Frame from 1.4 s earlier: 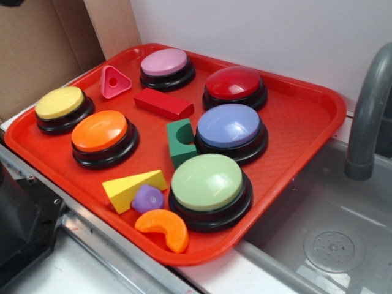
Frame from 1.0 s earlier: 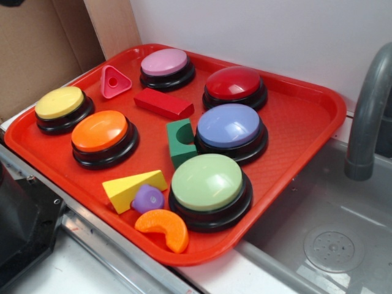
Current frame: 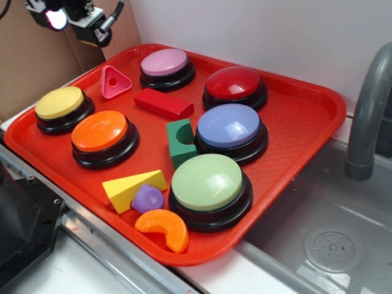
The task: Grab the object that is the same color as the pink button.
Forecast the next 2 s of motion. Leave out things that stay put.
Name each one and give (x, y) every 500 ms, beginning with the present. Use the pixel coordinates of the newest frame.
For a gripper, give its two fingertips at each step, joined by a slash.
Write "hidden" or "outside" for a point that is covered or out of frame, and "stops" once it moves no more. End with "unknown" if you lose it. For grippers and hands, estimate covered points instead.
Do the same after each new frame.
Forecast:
robot's right gripper: (65, 28)/(101, 39) (86, 59)/(120, 69) (95, 76)/(127, 88) (96, 81)/(122, 89) (101, 83)/(115, 87)

